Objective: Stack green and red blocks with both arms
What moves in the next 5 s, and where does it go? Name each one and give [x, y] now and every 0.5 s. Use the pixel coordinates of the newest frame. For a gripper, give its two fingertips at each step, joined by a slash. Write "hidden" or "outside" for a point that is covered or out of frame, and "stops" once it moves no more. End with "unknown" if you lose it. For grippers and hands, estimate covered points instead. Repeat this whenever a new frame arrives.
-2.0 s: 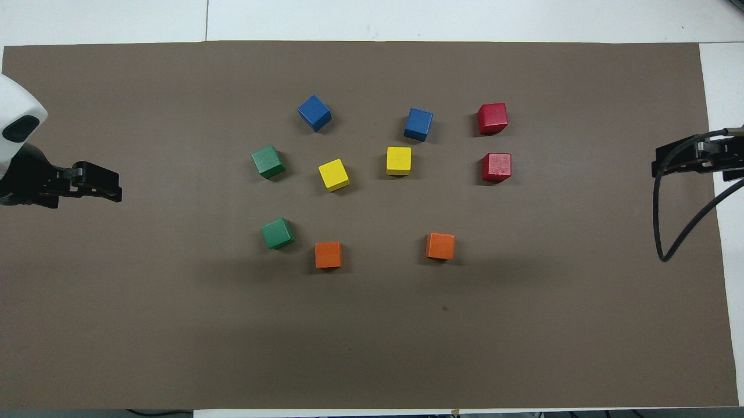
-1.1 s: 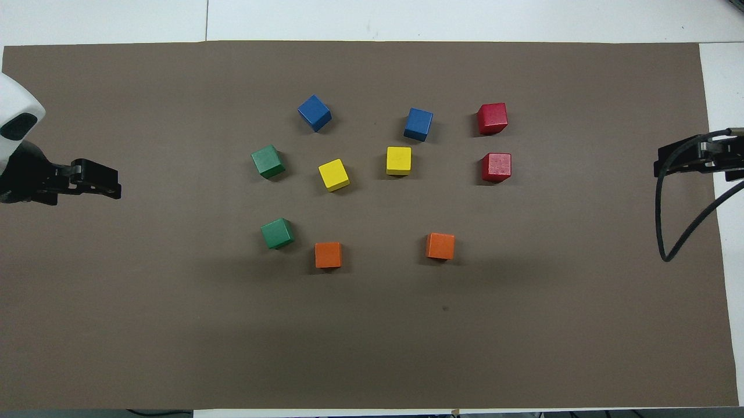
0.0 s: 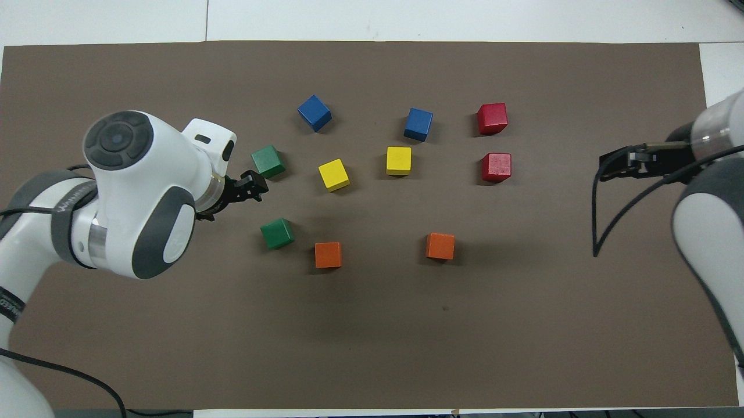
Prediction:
green block: [277, 233] [277, 233] [275, 233] [227, 216] [199, 208] [138, 207] [144, 215] stops
red block: [496, 167] [496, 167] [496, 167] [496, 167] [496, 167] [496, 167] [503, 166] [554, 159] [596, 166] [591, 166] [584, 164]
robot's left gripper: [270, 199]/[229, 219] [287, 212]/[249, 231] [300, 220]/[263, 235] [273, 221]/[250, 229] [170, 199]/[145, 202] [152, 205]/[127, 207] [158, 212]/[135, 214] [161, 213]/[138, 216] [163, 209]/[136, 212] [167, 171]/[123, 181] [262, 132]/[225, 153]
robot's right gripper: [626, 178]/[571, 173] [546, 168]/[503, 157] [527, 170]/[487, 160] [515, 172]/[475, 164] [517, 166]/[477, 160] [512, 164]/[482, 161] [509, 163]/[486, 161] [592, 146]/[567, 149] [607, 160]/[583, 160] [602, 157]/[578, 158] [597, 157]/[572, 157]

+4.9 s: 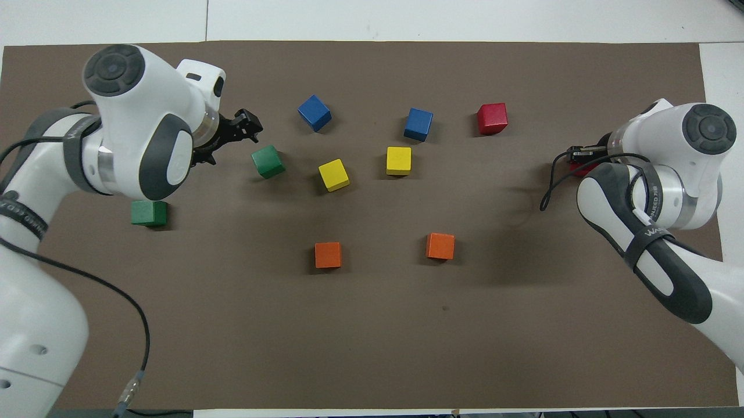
green block: [267, 161] [267, 161] [267, 161] [267, 165] [178, 189] [115, 210] [122, 213] [124, 212] [126, 210] [132, 209] [136, 208]
red block: [492, 118] [492, 118] [492, 118] [492, 118] hidden hidden hidden hidden hidden [586, 157] [585, 155]
robot's left gripper: [249, 138]/[210, 158] [271, 132]/[238, 156] [279, 144]/[246, 166] [270, 157]/[249, 169] [173, 180]/[145, 183] [130, 204]/[103, 204] [133, 207]/[107, 208] [136, 206]/[111, 207] [137, 203]/[112, 205] [148, 200]/[122, 202] [148, 201]/[123, 203]
robot's right gripper: [597, 157]/[573, 157] [591, 147]/[549, 148] [553, 117]/[509, 118] [525, 109]/[484, 107] [514, 109]/[473, 107] [508, 110]/[468, 108] [495, 117]/[472, 116] [507, 120]/[483, 119] [575, 131]/[550, 134] [596, 157]/[571, 160] [595, 149]/[571, 151]

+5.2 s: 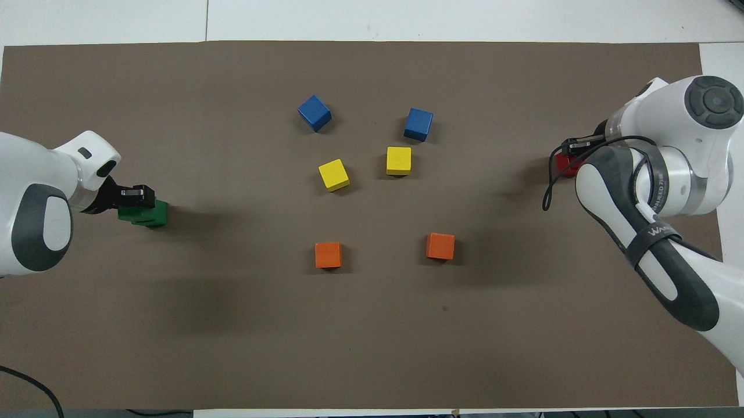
robot's left gripper: [148, 201]/[123, 203] [147, 201]/[122, 203] [152, 201]/[108, 204] [120, 193]/[69, 197] [85, 218]/[26, 221] [96, 210]/[36, 211] [99, 199]/[40, 199] [100, 200]/[42, 200] [98, 199]/[38, 199] [106, 199]/[44, 197] [92, 198]/[30, 197]
robot's right gripper: [595, 148]/[570, 151] [593, 152]/[568, 154] [591, 149]/[567, 151] [595, 150]/[562, 152] [608, 147]/[564, 151] [658, 153]/[606, 158] [706, 173]/[645, 178] [732, 181]/[666, 186] [737, 181]/[670, 186] stops

